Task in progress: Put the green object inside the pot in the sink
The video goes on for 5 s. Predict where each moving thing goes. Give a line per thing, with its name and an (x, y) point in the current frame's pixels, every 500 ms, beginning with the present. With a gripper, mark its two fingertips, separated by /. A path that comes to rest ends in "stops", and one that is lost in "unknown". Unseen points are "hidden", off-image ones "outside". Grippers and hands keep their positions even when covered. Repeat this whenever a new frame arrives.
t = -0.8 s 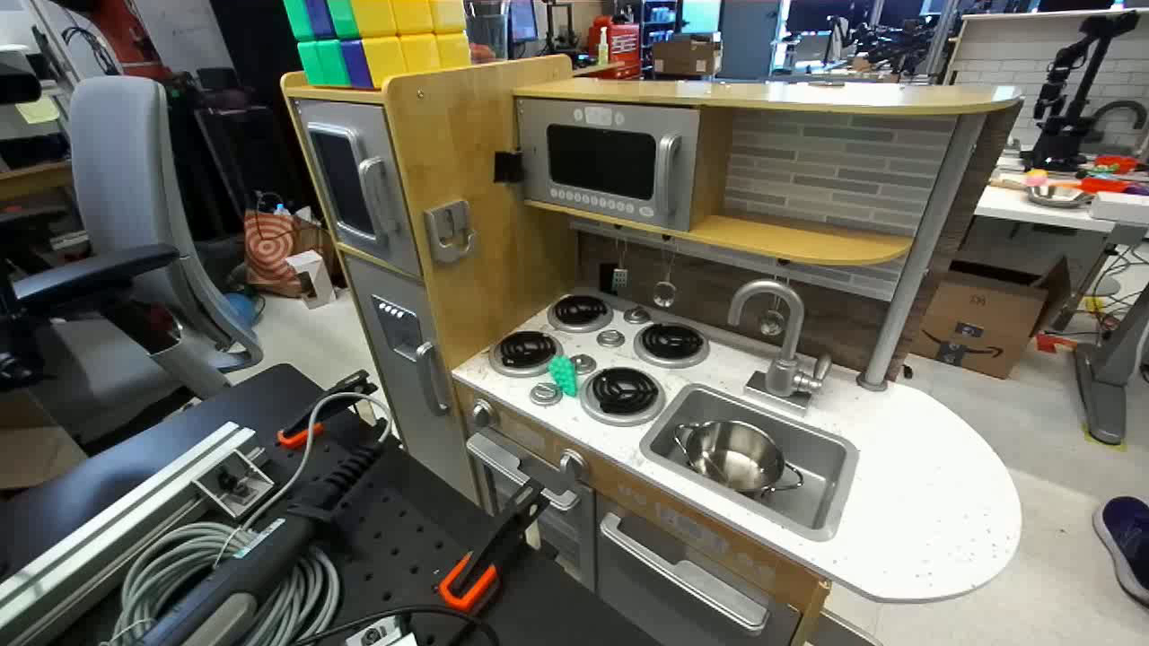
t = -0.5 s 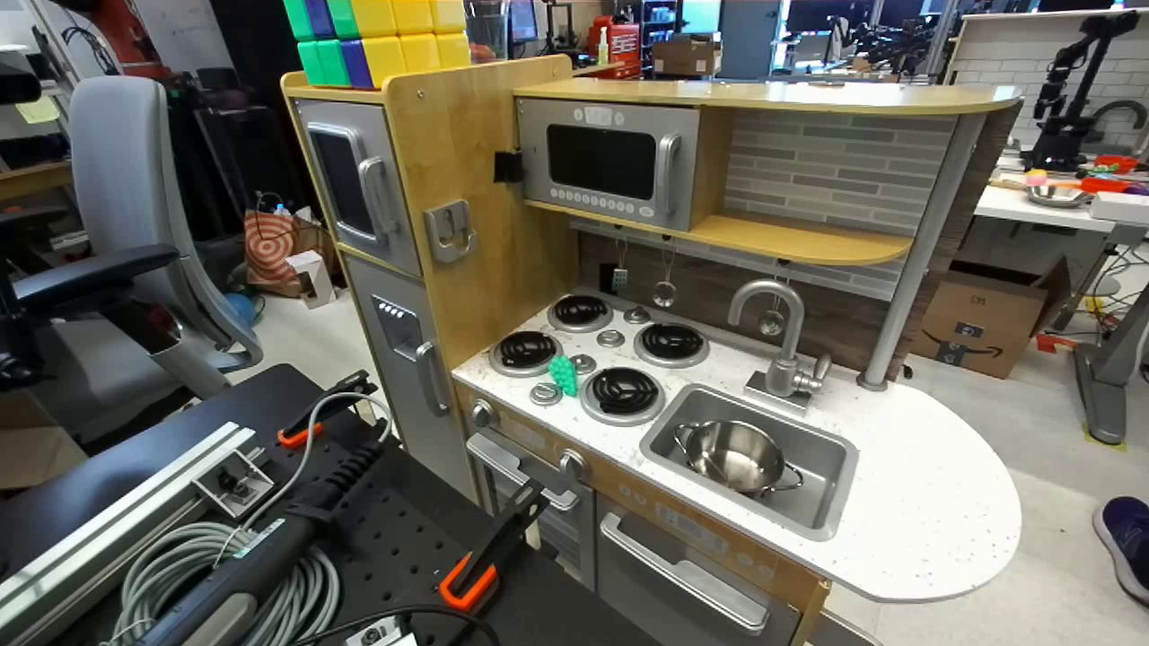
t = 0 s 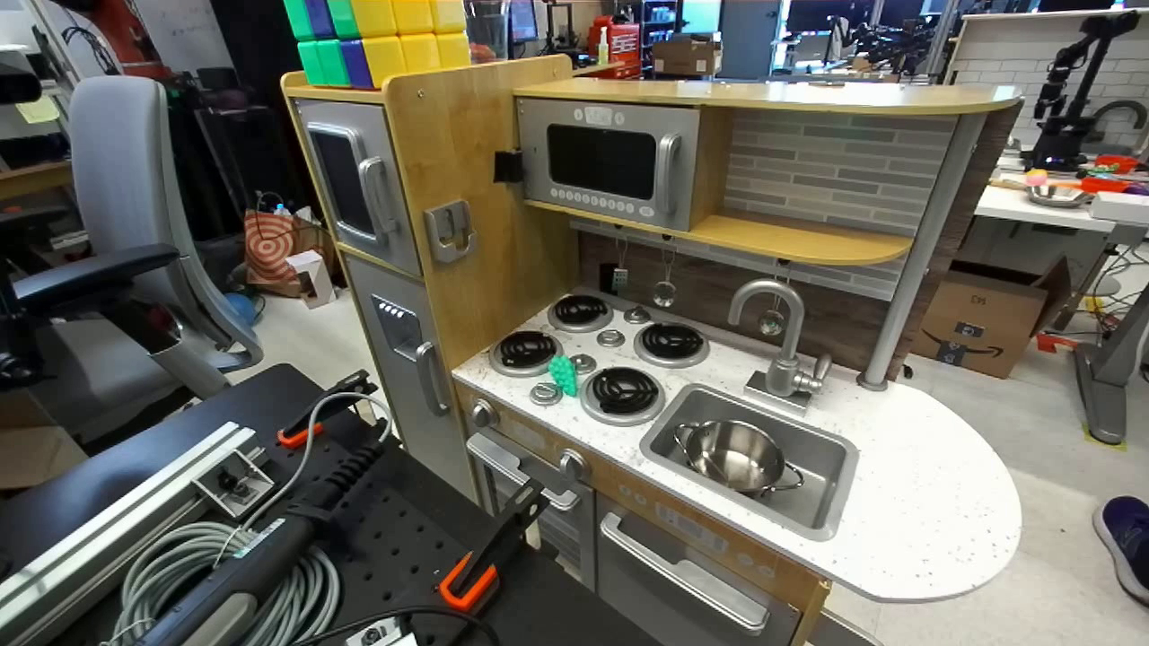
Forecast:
gripper: outside (531, 74)/(493, 88) (552, 131)/(520, 147) (576, 144)/(524, 161) (601, 155)/(531, 166) (586, 167)/(512, 170) (590, 170)/(519, 179) (568, 241)/(505, 251) (601, 293)/(545, 306) (606, 308)/(552, 322) (589, 319)/(536, 332)

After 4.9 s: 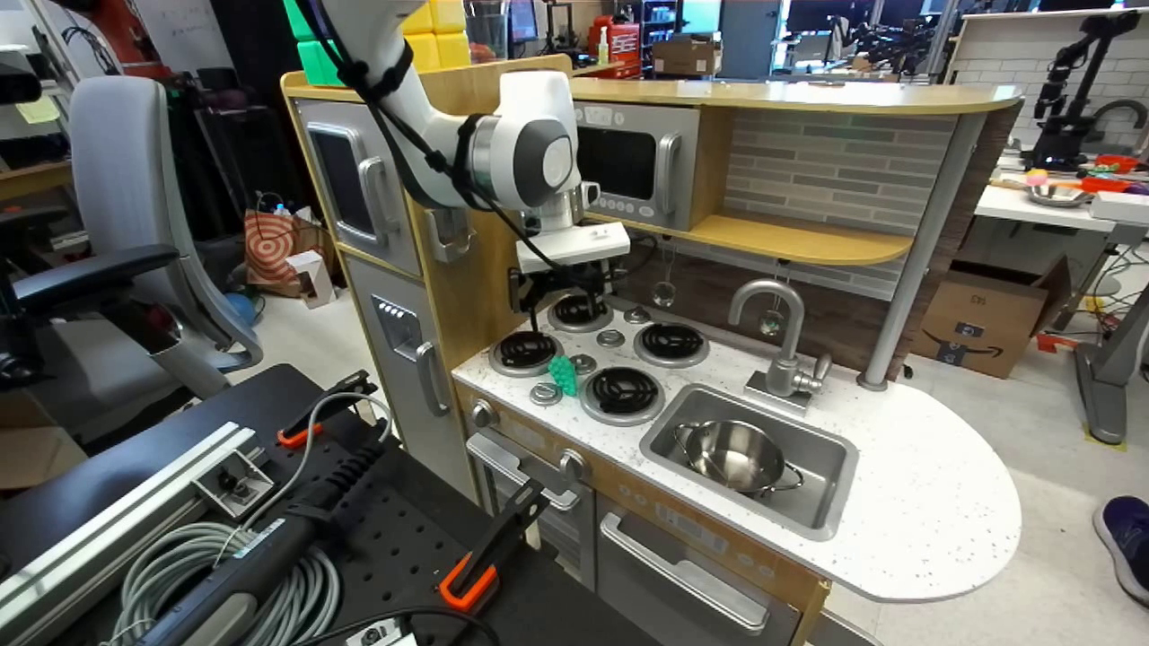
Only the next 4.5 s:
green toy grapes: (564, 375) (564, 375) (565, 374) (572, 370) (580, 365) (630, 373) (695, 384) (737, 416) (732, 456) (743, 469)
gripper: (592, 315)/(539, 328) (574, 354)/(525, 364) (569, 368)/(527, 377) (571, 365)/(557, 368) (580, 355)/(576, 356) (620, 335)/(616, 336) (705, 359)/(700, 359) (752, 397)/(747, 397) (764, 417)/(745, 417) (740, 397)/(685, 399)

